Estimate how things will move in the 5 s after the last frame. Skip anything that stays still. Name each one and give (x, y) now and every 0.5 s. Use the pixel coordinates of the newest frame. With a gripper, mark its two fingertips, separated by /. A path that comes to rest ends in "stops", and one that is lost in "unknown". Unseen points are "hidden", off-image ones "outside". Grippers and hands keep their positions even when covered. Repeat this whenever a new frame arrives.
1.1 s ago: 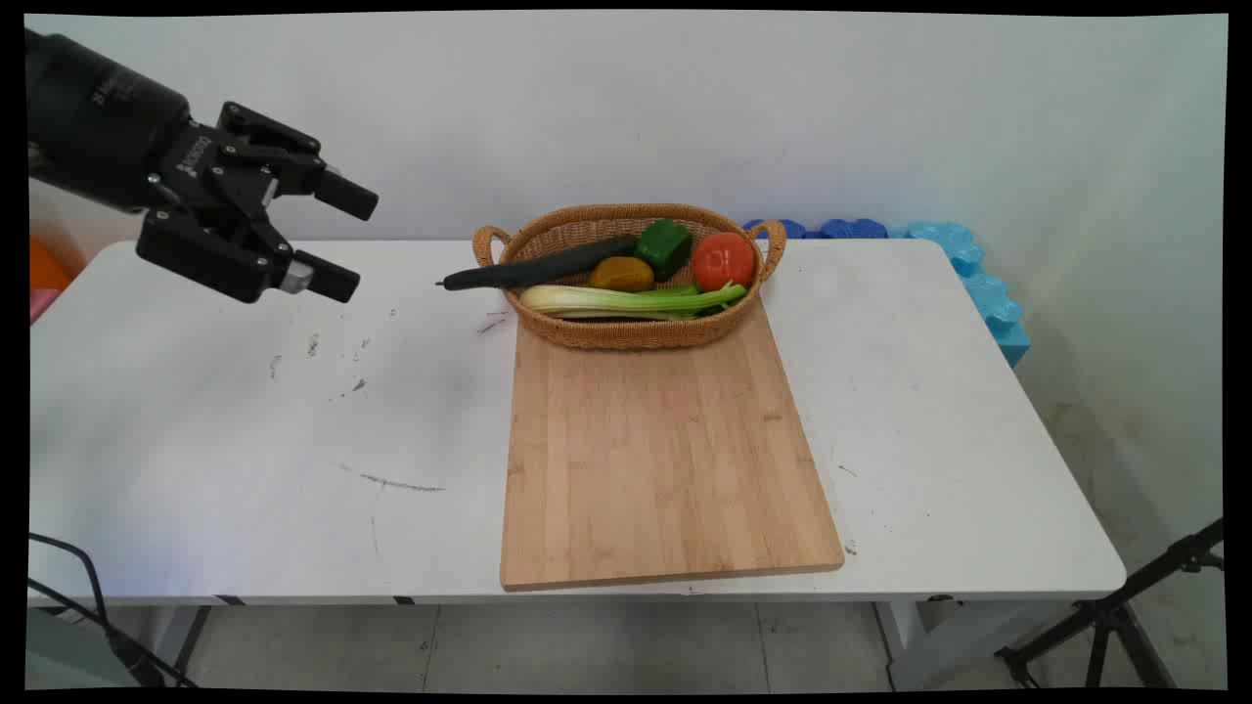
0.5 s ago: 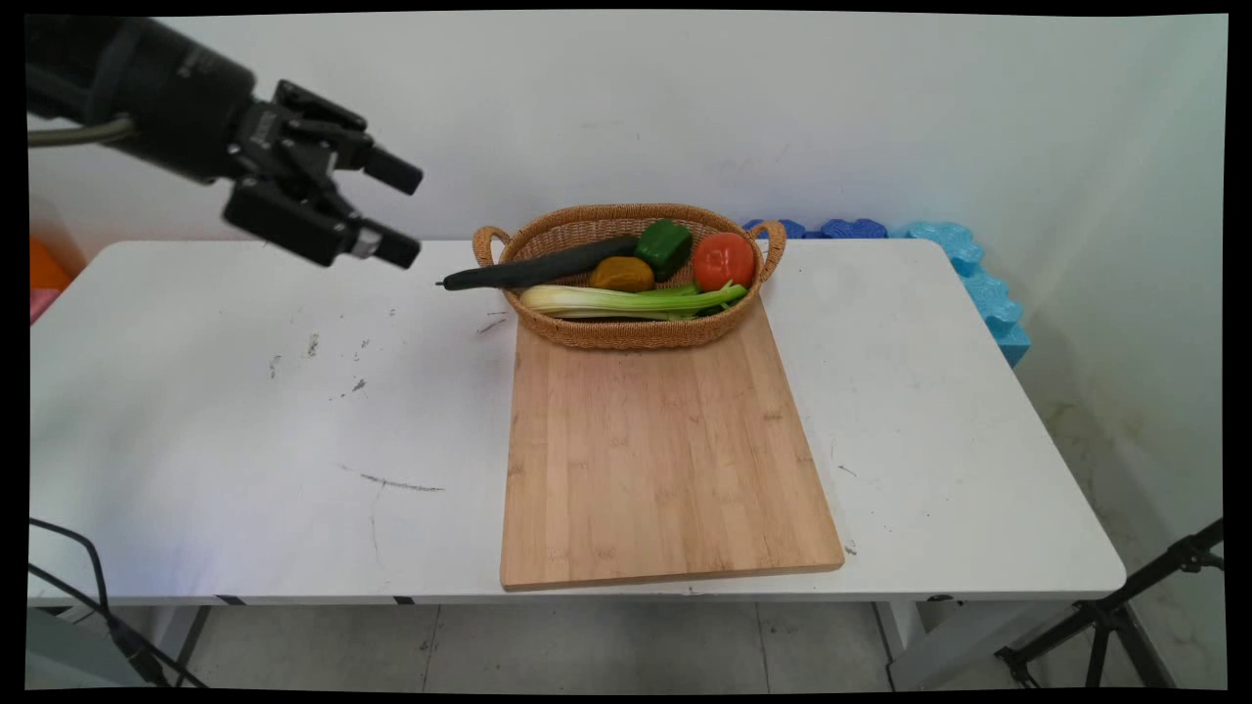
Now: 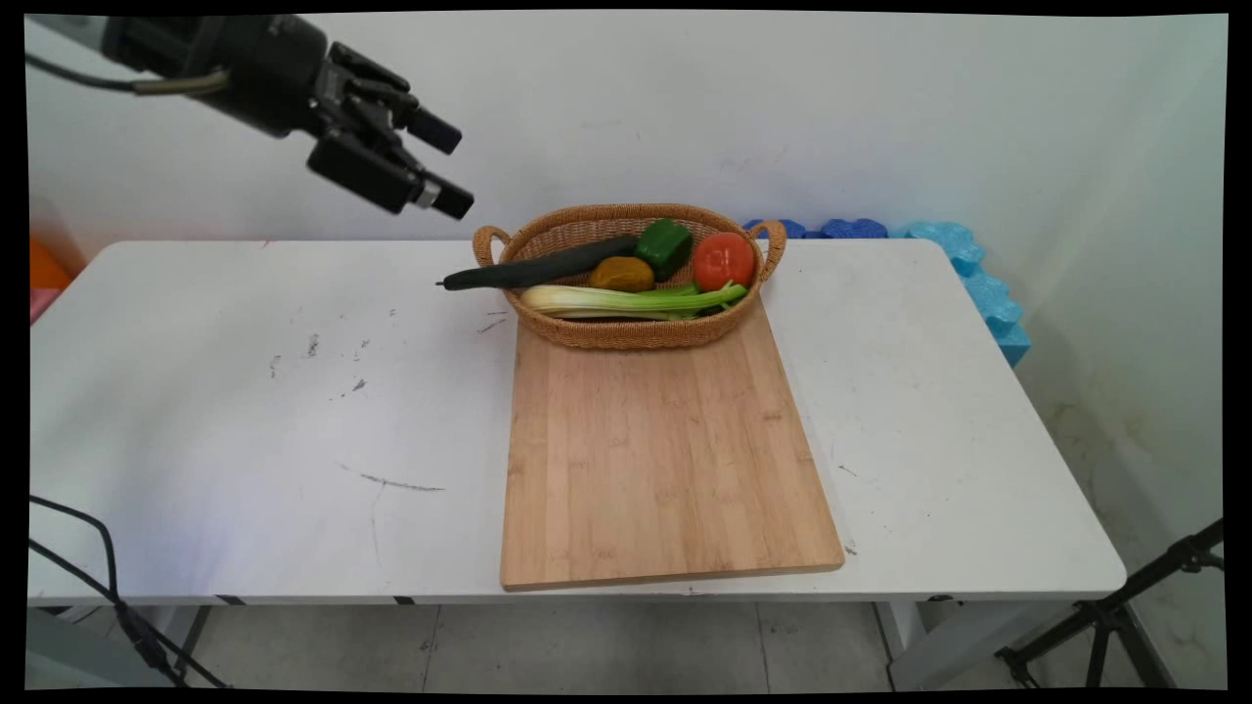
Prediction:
dark green cucumber: (546, 266) (546, 266) (546, 266) (546, 266) (546, 266) (546, 266) (546, 266) (546, 266) (546, 266) (549, 256) (554, 242)
black two-finger gripper: (466, 207)/(456, 141) (486, 180)/(466, 123) (492, 164)/(466, 116) (493, 174)/(471, 138) (506, 192)/(493, 170) (542, 217)/(528, 198) (565, 239)/(555, 221) (575, 254)/(569, 236) (574, 262)/(571, 246) (574, 255)/(573, 238) (575, 242)/(574, 225)

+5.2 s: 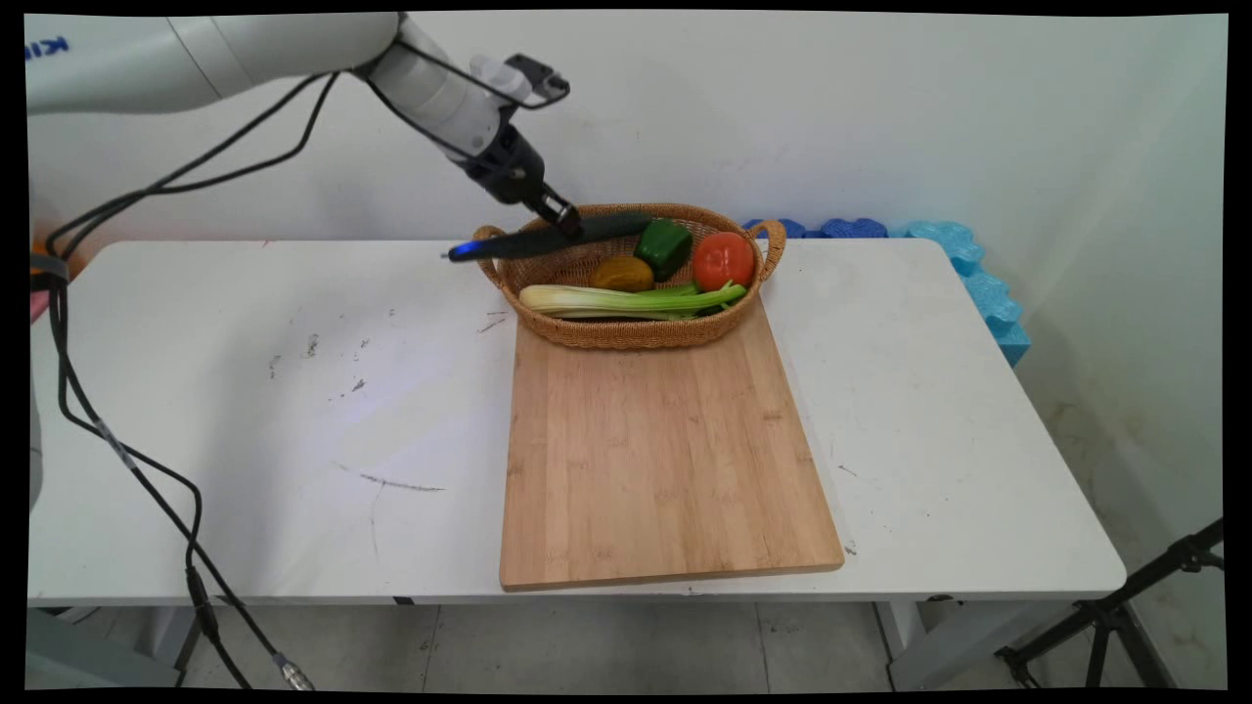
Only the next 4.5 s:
dark green cucumber: (556, 237) (570, 200) (594, 184) (597, 224) (583, 287) (581, 325) (579, 363) (593, 384) (608, 393) (614, 395)
black two-finger gripper: (575, 237)/(575, 219) (594, 200)/(591, 181) (624, 187)/(620, 167) (618, 230)/(622, 210) (583, 291)/(597, 269) (581, 331)/(596, 308) (579, 371)/(595, 347) (595, 392)/(609, 370) (610, 401)/(623, 379) (616, 403)/(630, 381)

